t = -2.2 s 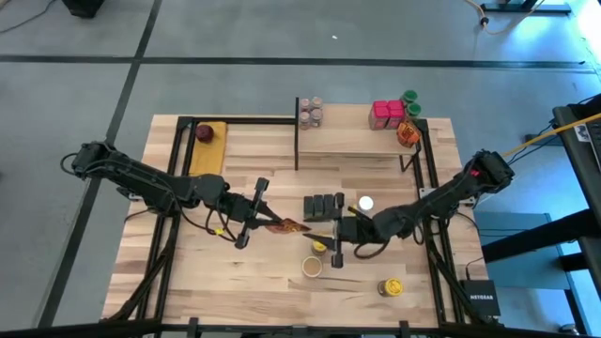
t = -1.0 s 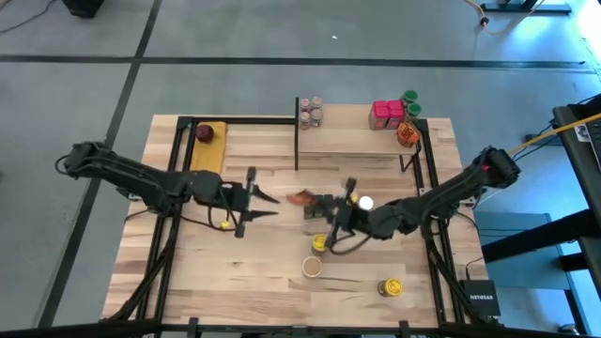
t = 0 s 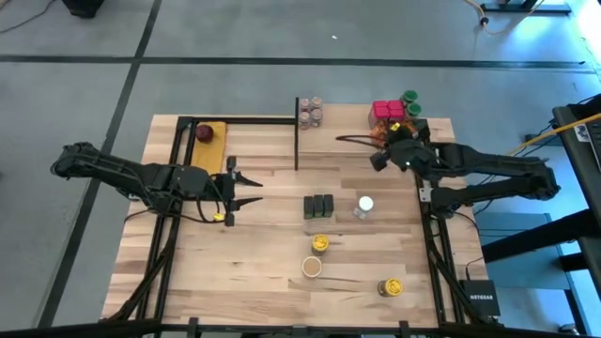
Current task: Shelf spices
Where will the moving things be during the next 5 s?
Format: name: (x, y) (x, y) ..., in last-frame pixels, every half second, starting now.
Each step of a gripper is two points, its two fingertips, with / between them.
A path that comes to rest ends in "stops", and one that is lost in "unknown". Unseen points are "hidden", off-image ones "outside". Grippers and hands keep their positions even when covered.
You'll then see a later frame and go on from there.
orange spice packet: (382, 133) (396, 133) hidden hidden hidden (403, 132) stops
robot's right gripper: (383, 133)/(383, 133) (394, 135)/(395, 134) (397, 133)/(399, 132) (398, 133)/(403, 130) (397, 129)/(406, 124) (385, 135)/(393, 129) (385, 151)/(392, 145) (395, 144)/(403, 138) (386, 156)/(393, 150) (357, 203)/(361, 194) (336, 216)/(339, 206)

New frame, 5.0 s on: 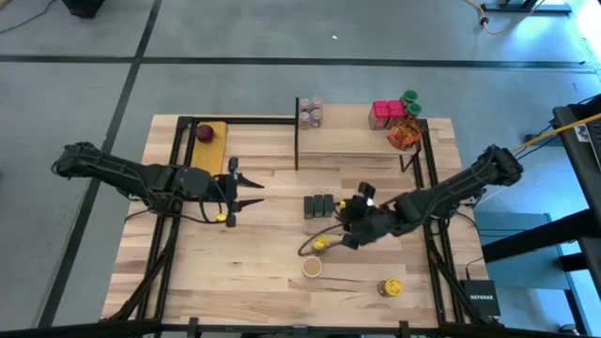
dark green spice tin: (329, 205) (329, 205) (329, 205) (329, 205) hidden hidden hidden (316, 158) (313, 149) (307, 135) (306, 134)
robot's right gripper: (336, 216)/(339, 206) (325, 206)/(330, 184) (327, 210)/(329, 188) (328, 215)/(330, 192) (326, 216)/(328, 194) (326, 215)/(327, 199) (326, 206)/(327, 190) (317, 184)/(318, 167) (311, 148)/(315, 132) (304, 145)/(307, 129) (304, 144)/(307, 128)

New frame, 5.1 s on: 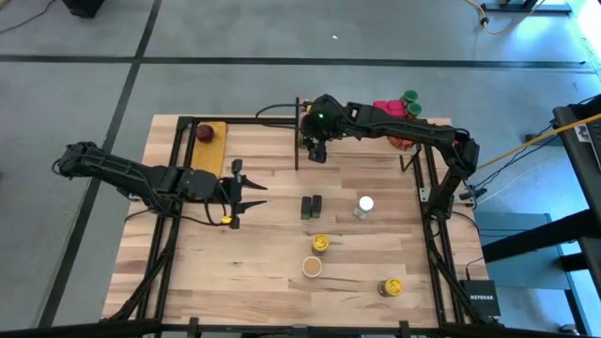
robot's right gripper: (303, 143)/(306, 127) (303, 143)/(308, 124) (305, 131)/(311, 107) (322, 150)/(327, 126) (314, 134)/(324, 113) (308, 134)/(317, 112) (311, 132)/(321, 110) (318, 193)/(322, 168) (314, 218)/(316, 192) (317, 223)/(319, 198) (314, 217)/(316, 194)

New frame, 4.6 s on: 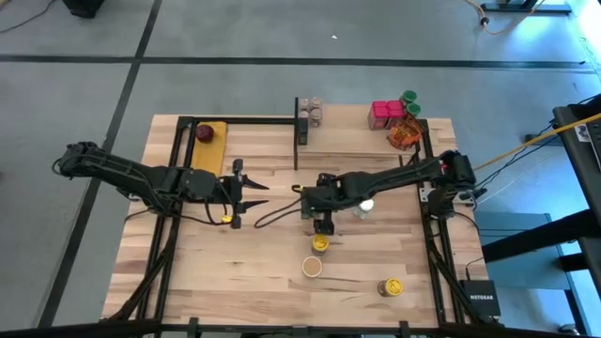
dark green spice tin: hidden hidden hidden (319, 187) (322, 153) (319, 138) (318, 136) (318, 135) (316, 133) stops
robot's right gripper: (315, 220)/(317, 196) (314, 218)/(317, 195) (315, 216)/(316, 198) (320, 202)/(322, 186) (324, 160)/(330, 144) (320, 143)/(330, 125) (317, 141)/(326, 122) (328, 142)/(337, 122) (322, 132)/(333, 114) (325, 129)/(338, 112) (320, 173)/(328, 154)

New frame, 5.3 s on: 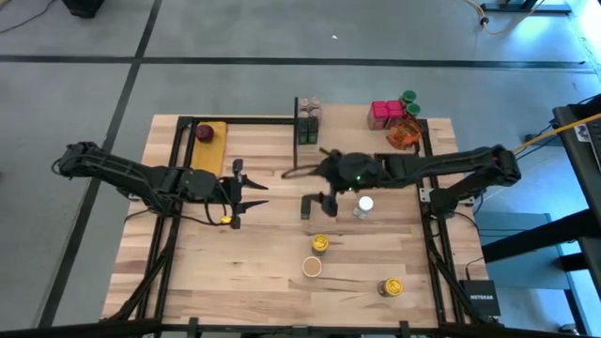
dark green spice tin: (306, 207) (306, 207) (306, 207) (306, 207) (310, 201) (321, 174) (332, 133) (326, 133) stops
robot's right gripper: (304, 194)/(310, 174) (299, 206)/(303, 184) (301, 213)/(304, 193) (303, 215)/(305, 196) (306, 212)/(308, 197) (318, 180)/(323, 163) (330, 139)/(337, 124) (323, 137)/(331, 121) (323, 137)/(332, 117) (338, 137)/(349, 116) (327, 137)/(339, 118)

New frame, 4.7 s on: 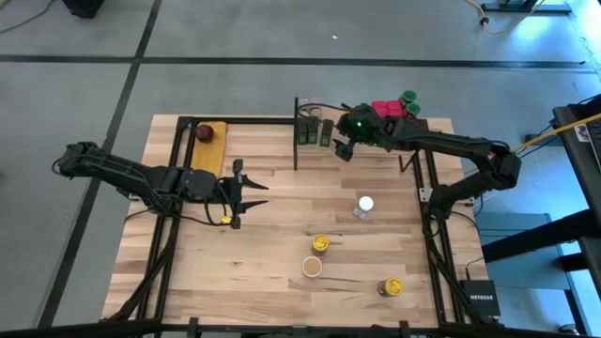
robot's right gripper: (334, 139)/(345, 120) (327, 135)/(339, 116) (335, 141)/(346, 121) (342, 211)/(346, 188) (337, 220)/(346, 195) (335, 209)/(350, 187) (331, 206)/(346, 184) (329, 211)/(342, 189) (326, 230)/(334, 205) (319, 247)/(323, 221) (315, 246)/(319, 222)

